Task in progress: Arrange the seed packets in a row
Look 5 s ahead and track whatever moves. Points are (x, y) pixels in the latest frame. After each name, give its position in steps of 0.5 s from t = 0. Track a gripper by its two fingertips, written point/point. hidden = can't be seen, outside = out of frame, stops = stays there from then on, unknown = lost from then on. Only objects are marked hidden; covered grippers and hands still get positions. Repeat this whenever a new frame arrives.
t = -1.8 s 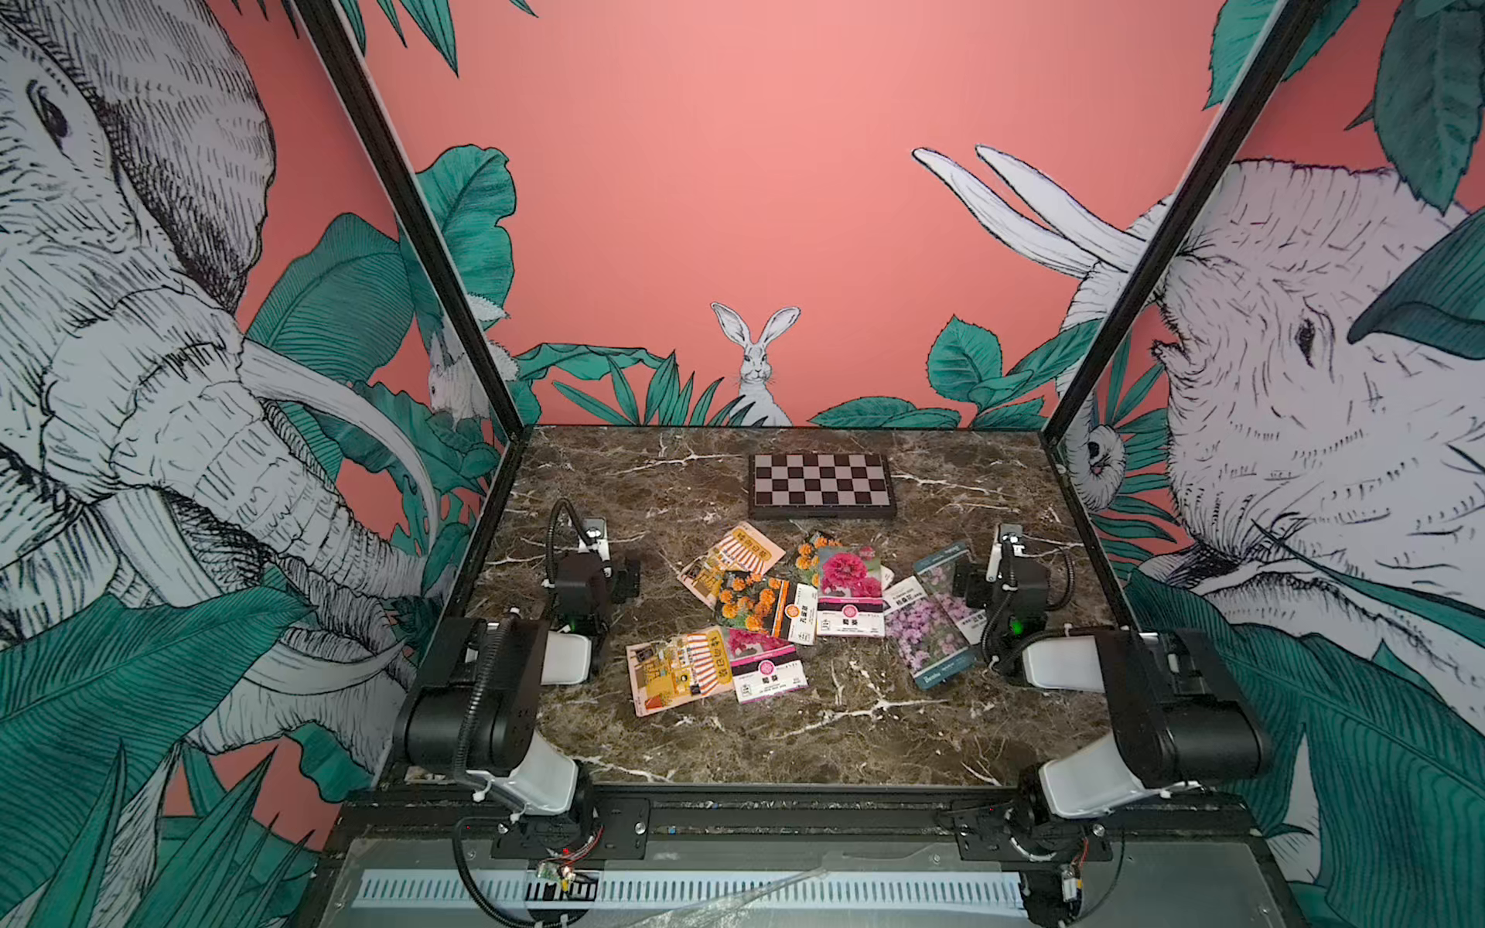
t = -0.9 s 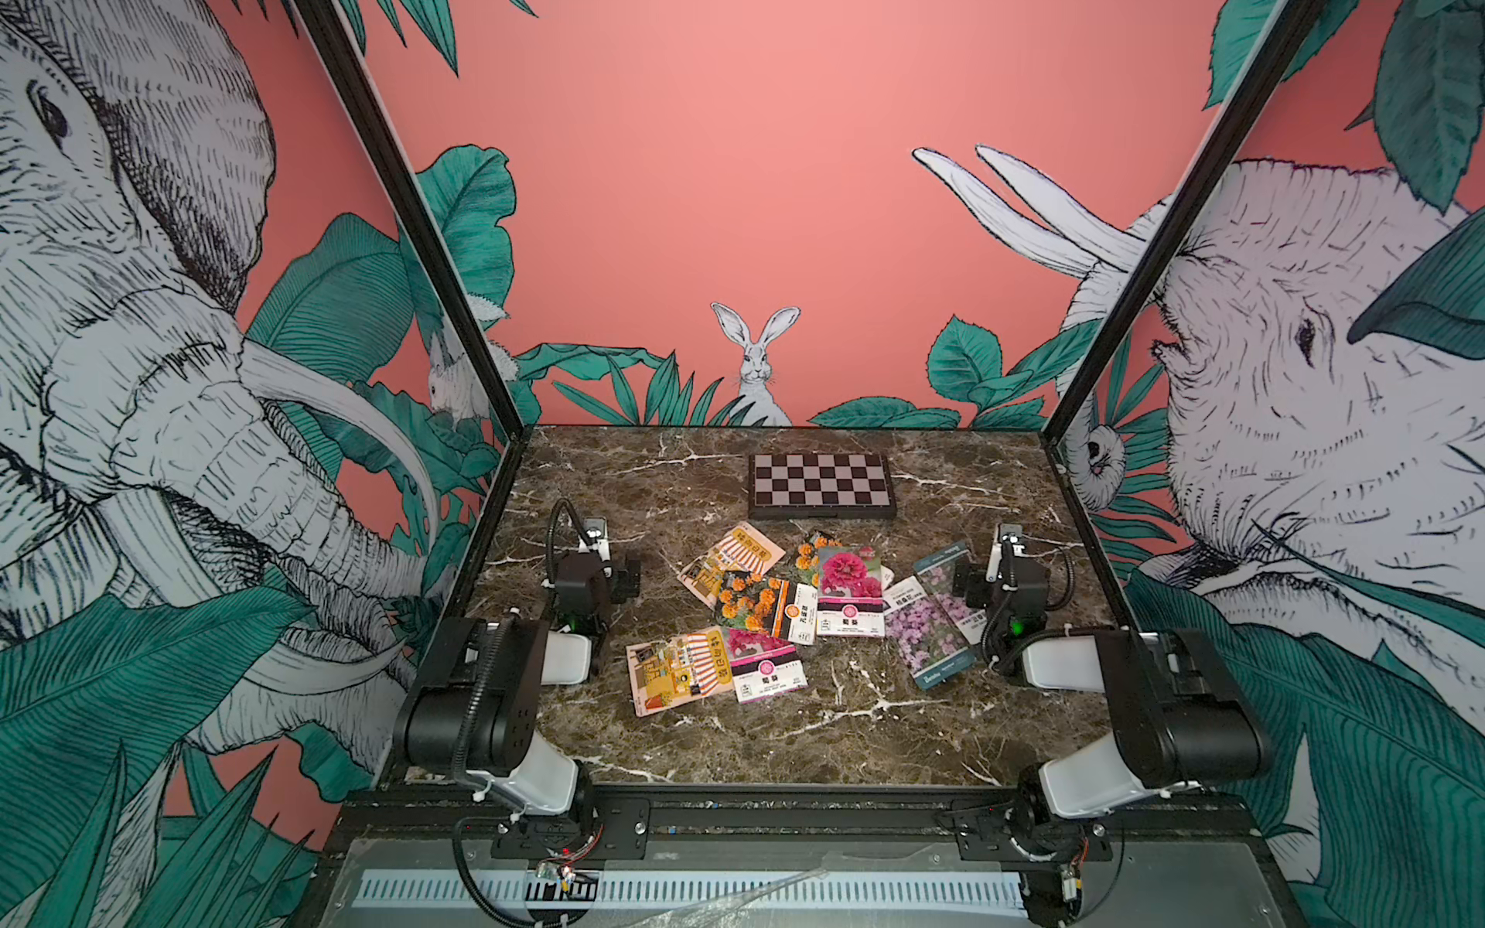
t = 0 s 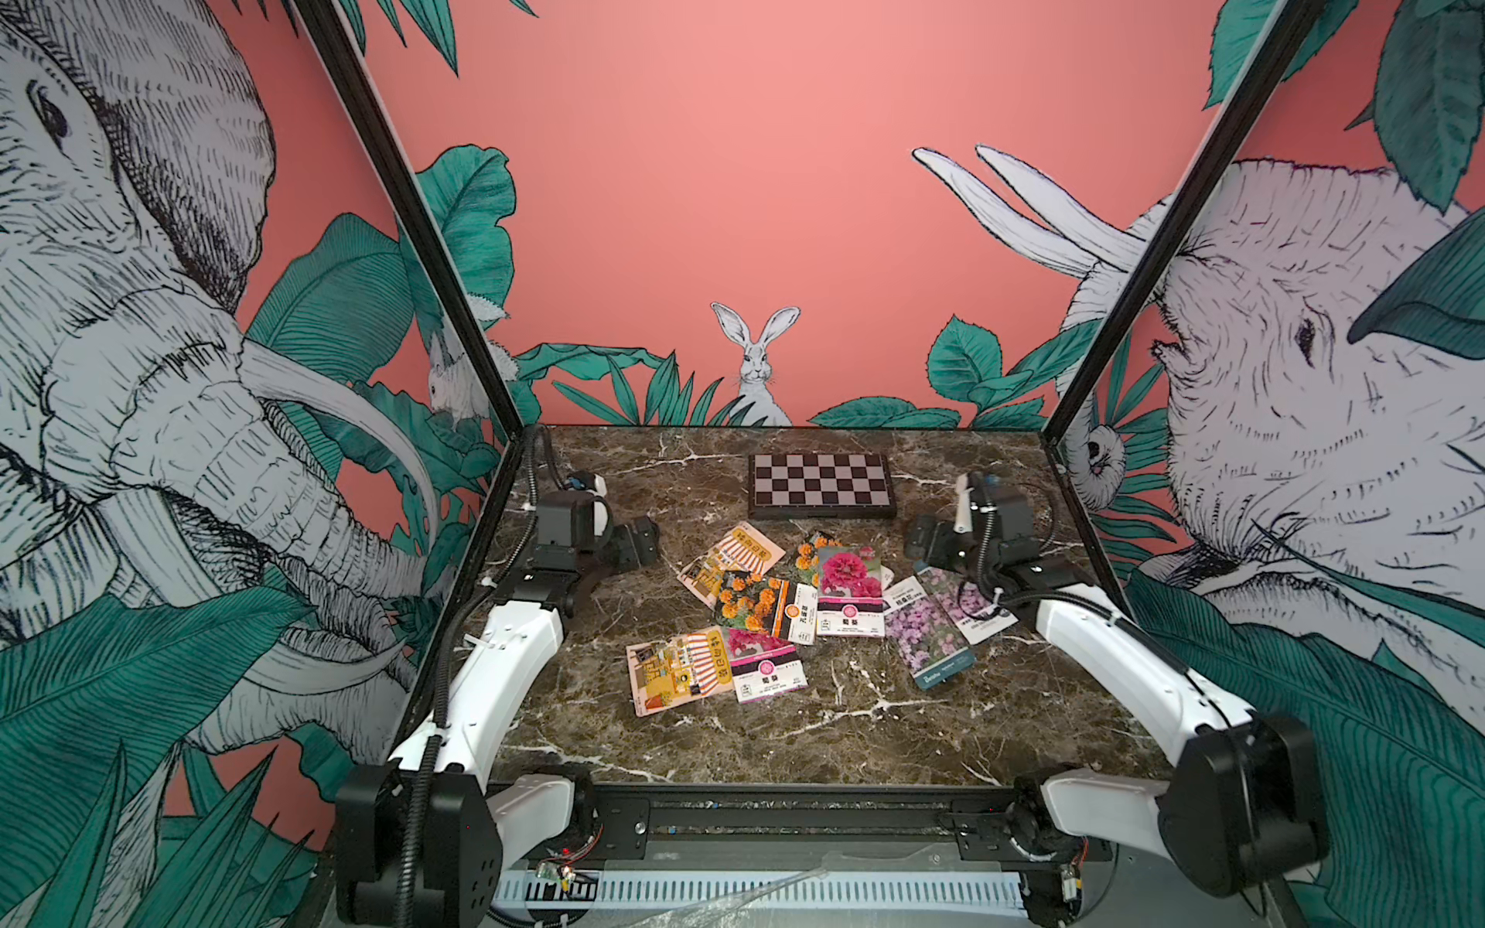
orange marigold seed packet: (763, 606) (763, 606) (763, 606) (763, 606) (761, 590) (754, 528) (762, 523) (766, 519) (759, 518) (751, 516) (718, 521)
robot's left gripper: (608, 544)/(658, 529) (677, 607)/(714, 596) (711, 611)/(733, 601) (729, 602)/(735, 599) (731, 570)/(731, 570) (739, 504)/(739, 504) (742, 500)/(742, 500) (694, 490)/(743, 495) (732, 502)/(762, 495) (743, 485)/(746, 483) (704, 503)/(704, 503)
robot's right gripper: (905, 525)/(953, 541) (779, 581)/(814, 585) (778, 595)/(810, 599) (778, 603)/(809, 608) (792, 574)/(826, 580) (768, 502)/(800, 484) (775, 502)/(778, 499) (786, 507)/(786, 507) (784, 489)/(785, 490) (786, 491)/(786, 491) (807, 507)/(828, 519)

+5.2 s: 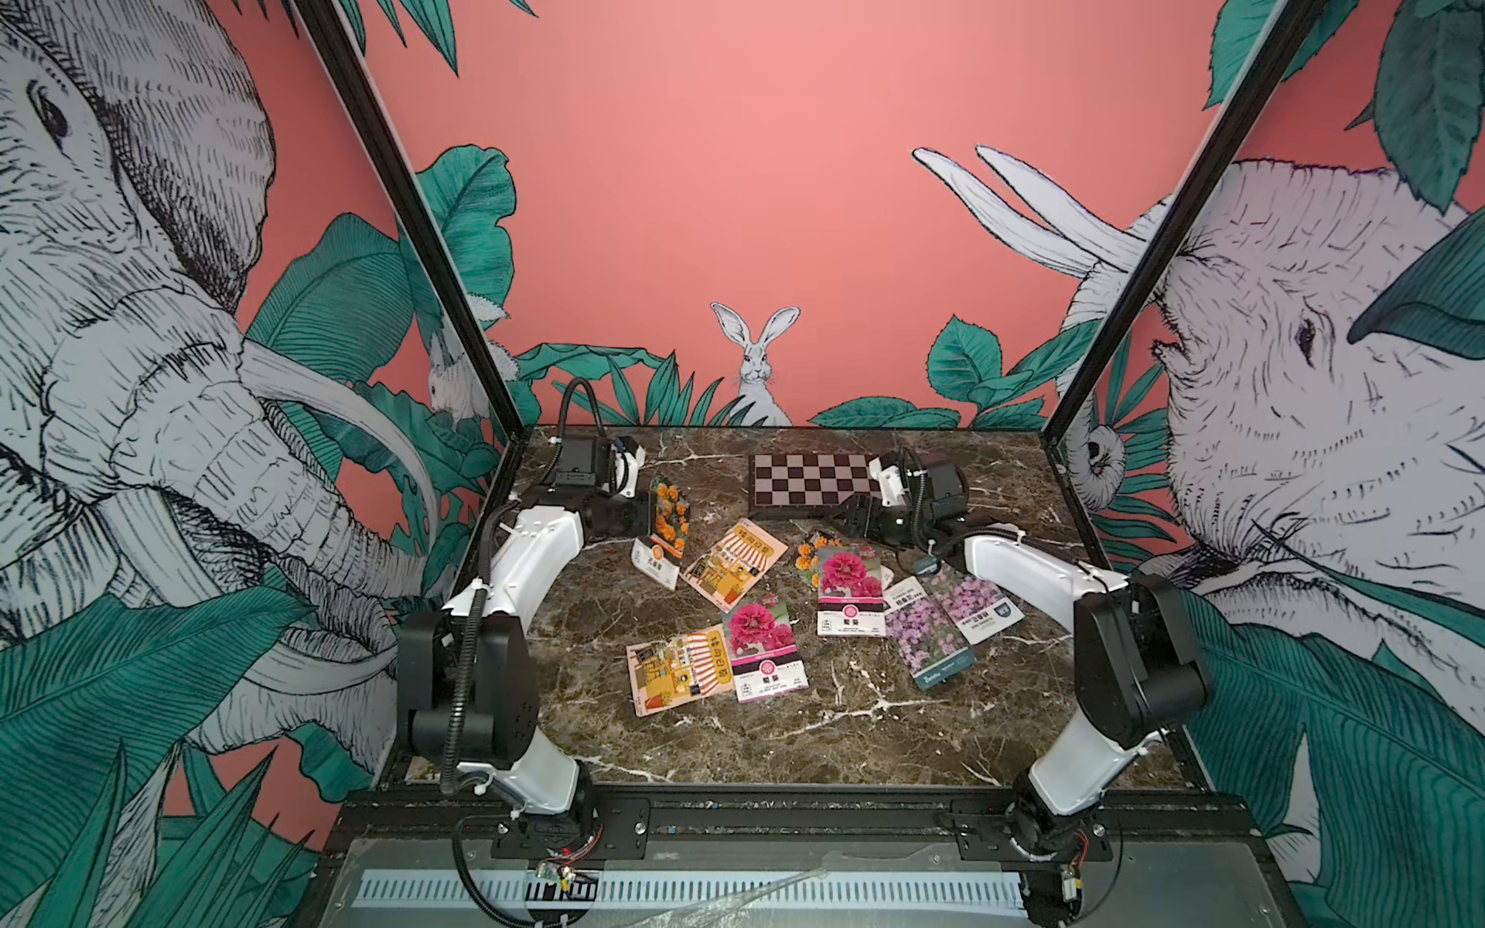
orange marigold seed packet: (664, 534) (580, 580) (561, 589) (551, 594) (543, 602) (537, 603) (527, 603) stops
robot's left gripper: (656, 516)/(656, 516) (572, 559)/(572, 559) (542, 586)/(542, 586) (516, 582)/(534, 588) (515, 568)/(560, 565) (533, 607)/(569, 596) (516, 607)/(544, 595) (514, 603)/(549, 590) (587, 549)/(636, 536) (733, 551)/(768, 540) (772, 549)/(803, 539)
robot's right gripper: (826, 517)/(851, 528) (840, 531)/(865, 542) (842, 524)/(866, 536) (842, 526)/(866, 538) (845, 527)/(871, 539) (846, 528)/(872, 541) (847, 530)/(873, 542) (851, 531)/(877, 544) (851, 532)/(880, 545) (861, 548)/(885, 557) (837, 567)/(854, 573)

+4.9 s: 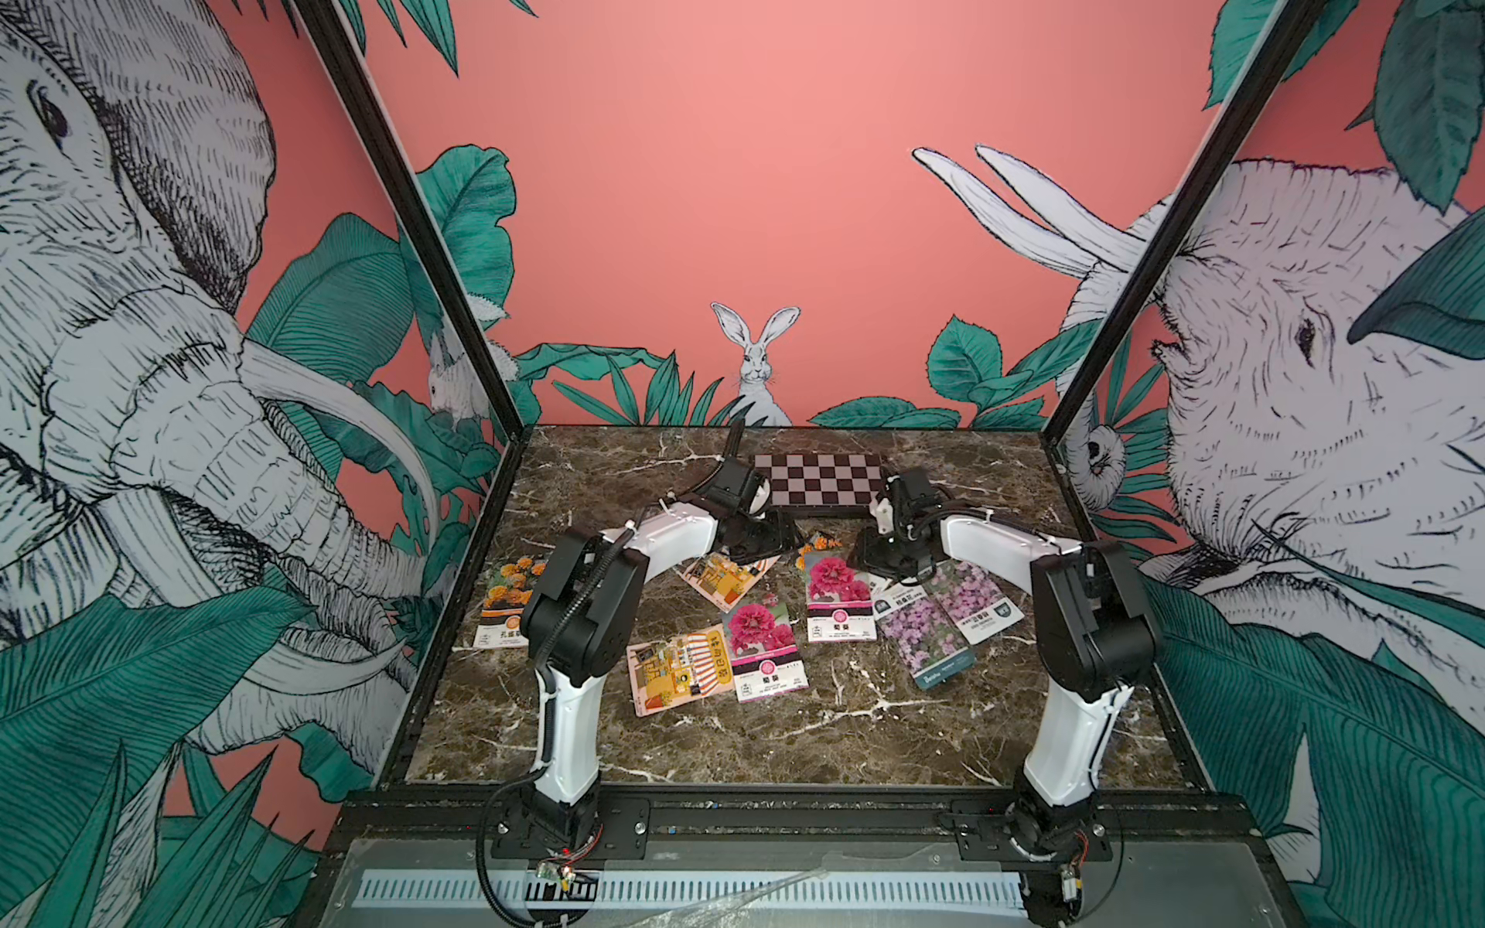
orange marigold seed packet: (835, 571) (835, 571) (835, 571) (835, 570) (833, 569) (833, 566) (845, 554) (858, 510) (846, 508) (831, 504) (807, 496)
robot's left gripper: (772, 552)/(803, 542) (778, 547)/(803, 540) (784, 551)/(802, 547) (802, 541)/(815, 539) (809, 548)/(817, 547) (807, 547)/(816, 546) (785, 538)/(816, 535) (791, 521)/(824, 501) (821, 479)/(830, 472) (811, 480)/(811, 480) (793, 464)/(793, 464)
robot's right gripper: (847, 563)/(866, 569) (838, 564)/(855, 570) (868, 563)/(882, 568) (880, 571)/(898, 581) (870, 561)/(881, 572) (865, 548)/(869, 554) (879, 537)/(879, 537) (893, 498)/(893, 498) (887, 485)/(887, 485) (882, 503)/(898, 524) (831, 482)/(850, 497)

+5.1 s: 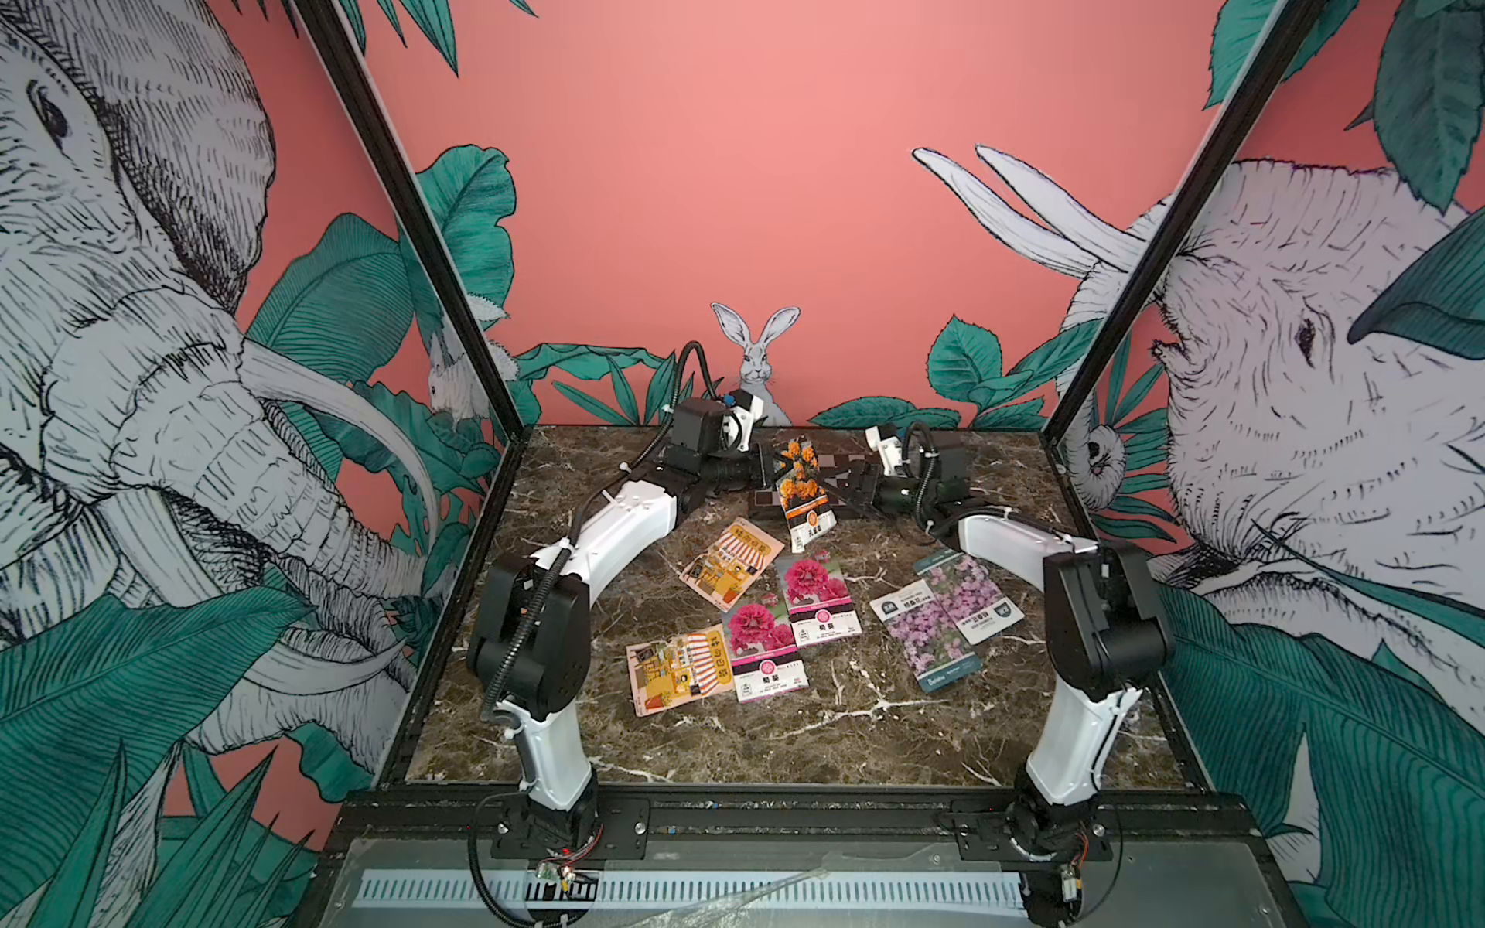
orange marigold seed packet: (803, 494) (798, 489) (794, 482) (795, 465) (794, 467) (716, 509) (621, 576) (599, 607) (589, 613) stops
robot's left gripper: (793, 464)/(793, 464) (782, 453)/(782, 453) (770, 458)/(770, 458) (767, 469)/(781, 460) (782, 461)/(782, 461) (699, 492)/(699, 492) (618, 564)/(618, 564) (585, 606)/(585, 606) (569, 613)/(575, 614) (548, 604)/(573, 608) (567, 628)/(608, 615)
robot's right gripper: (819, 479)/(836, 494) (799, 455)/(802, 463) (805, 462)/(805, 463) (814, 447)/(814, 448) (815, 453)/(815, 454) (857, 480)/(869, 500) (857, 502)/(874, 521) (868, 509)/(884, 528) stops

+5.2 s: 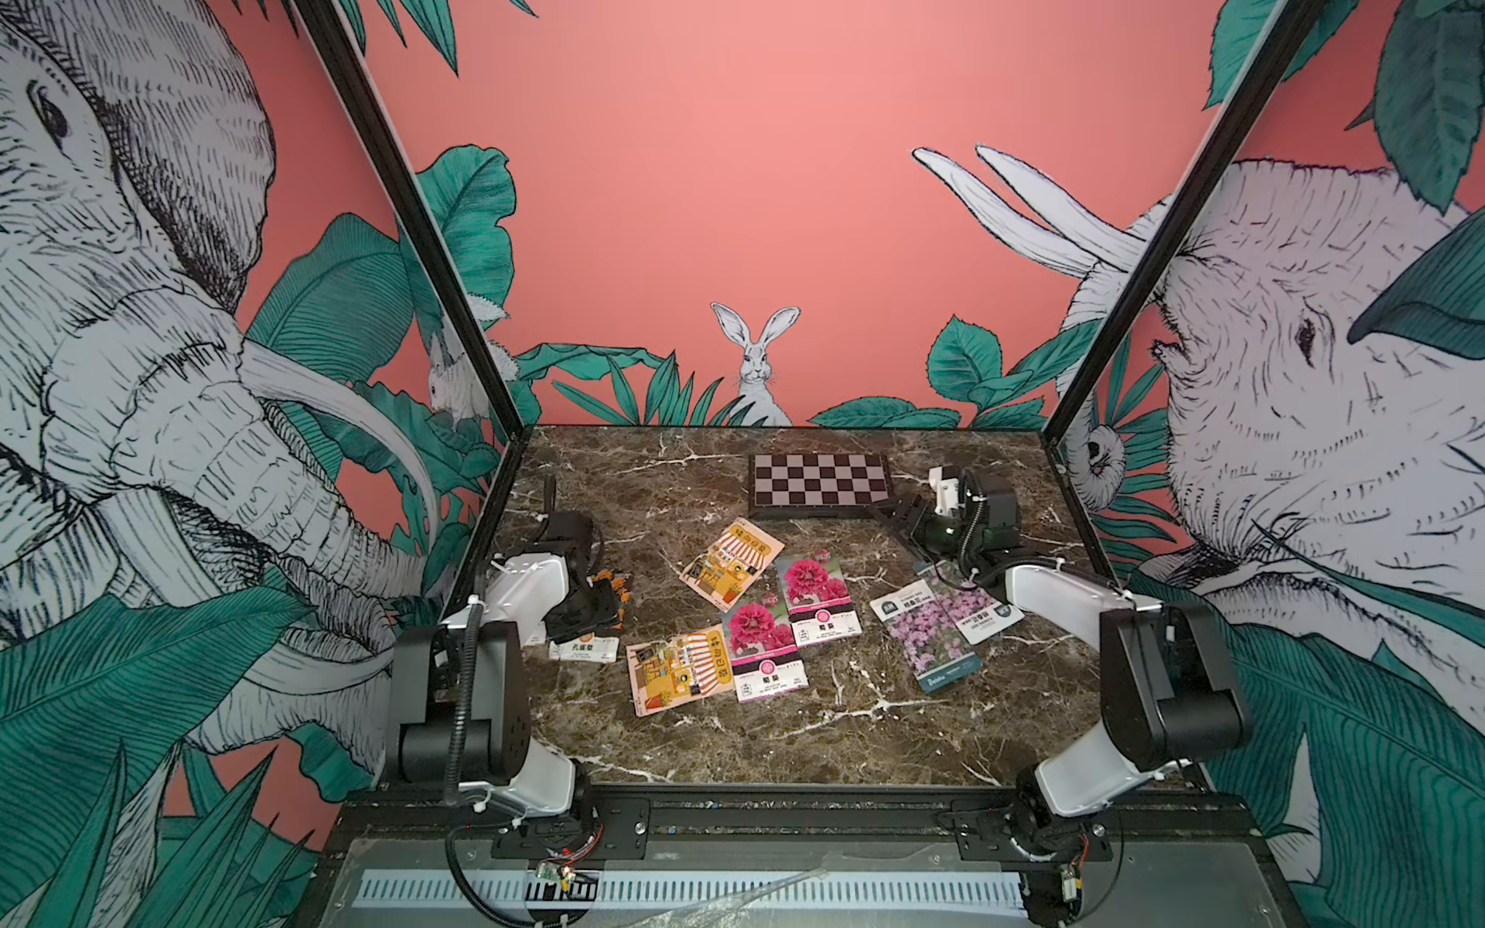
yellow striped seed packet: (731, 564) (731, 564) (731, 564) (731, 564) (731, 564) (731, 564) (731, 564) (743, 564) (756, 563) (762, 562) (769, 562)
yellow striped seed packet: (680, 670) (680, 670) (680, 670) (680, 670) (680, 670) (680, 670) (680, 670) (709, 665) (743, 658) (767, 652) (791, 646)
pink flower seed packet: (763, 650) (763, 650) (763, 650) (763, 650) (763, 650) (763, 650) (763, 650) (793, 647) (826, 644) (848, 642) (870, 641)
pink flower seed packet: (817, 599) (817, 599) (817, 599) (817, 599) (817, 599) (817, 599) (817, 599) (835, 593) (862, 589) (888, 588) (914, 587)
purple flower seed packet: (926, 636) (926, 636) (926, 636) (926, 636) (926, 636) (926, 636) (926, 636) (931, 637) (941, 640) (950, 645) (959, 649)
robot's left gripper: (580, 634)/(610, 623) (582, 634)/(606, 624) (571, 622)/(595, 612) (565, 619)/(597, 607) (545, 580)/(601, 559) (530, 586)/(588, 561) (530, 591)/(587, 563) (547, 592)/(601, 565) (609, 591)/(657, 573) (710, 587)/(739, 577) (734, 569)/(754, 562)
robot's right gripper: (872, 507)/(888, 527) (872, 505)/(888, 525) (872, 503)/(888, 523) (873, 508)/(890, 528) (836, 537)/(868, 544) (735, 609)/(771, 596) (707, 639)/(744, 613) (727, 653)/(764, 626) (820, 636)/(860, 618) (801, 581)/(830, 584) (788, 569)/(797, 572)

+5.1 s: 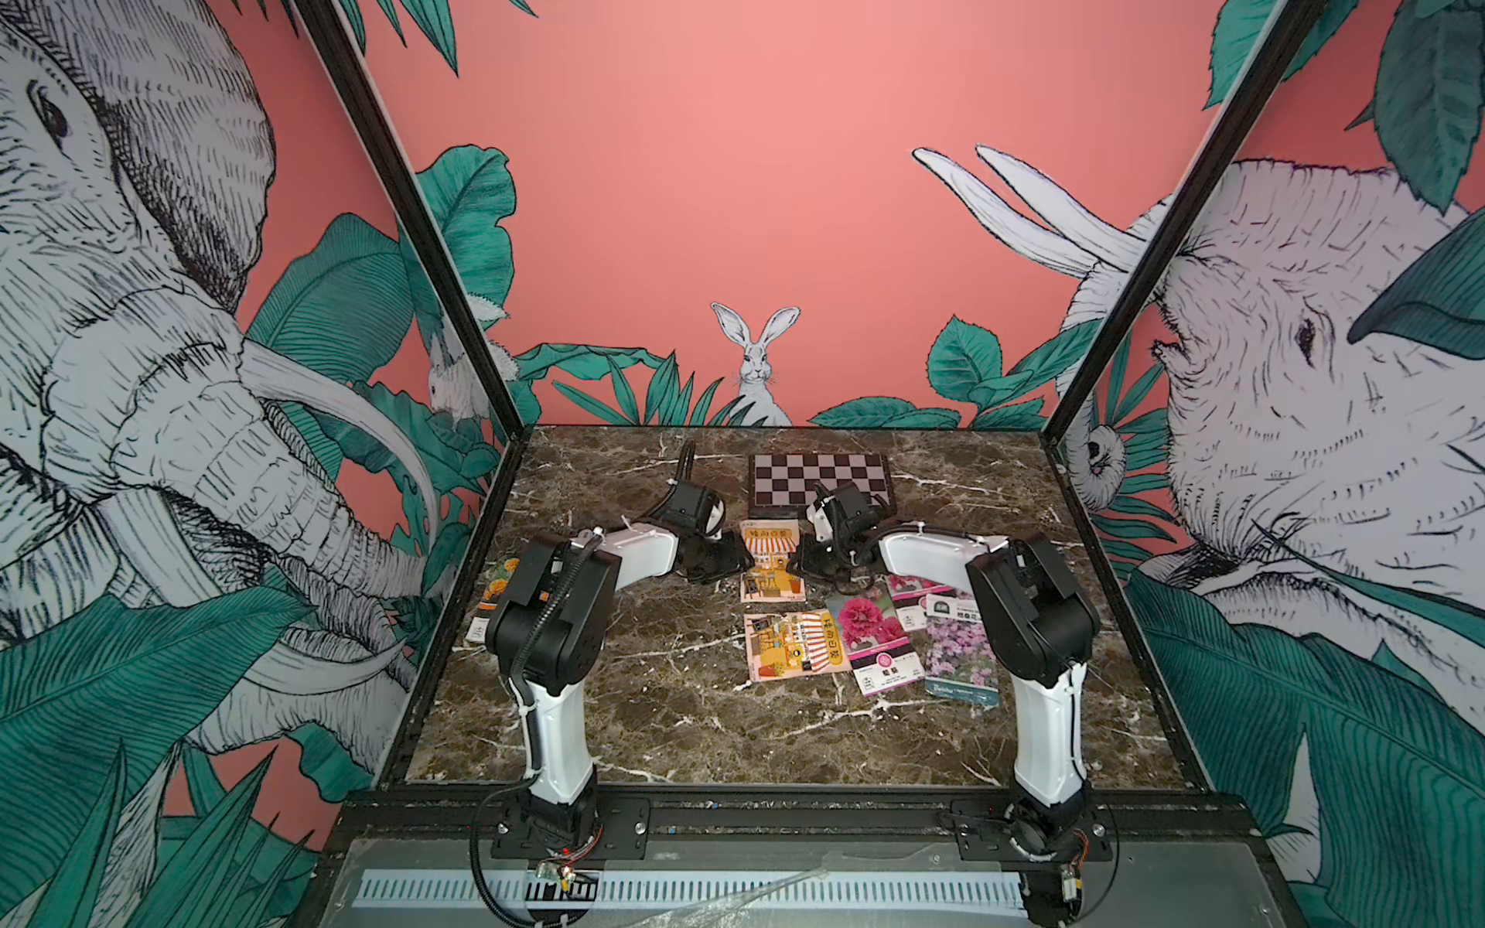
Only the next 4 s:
yellow striped seed packet: (770, 561) (771, 560) (772, 558) (773, 557) (725, 551) (683, 572) (666, 599) (654, 615) (652, 611)
robot's left gripper: (735, 570)/(754, 563) (751, 566)/(770, 558) (754, 551)/(768, 542) (756, 555)/(759, 554) (715, 536)/(715, 536) (670, 567)/(670, 567) (649, 603)/(649, 603) (636, 609)/(636, 609) (635, 607)/(635, 607)

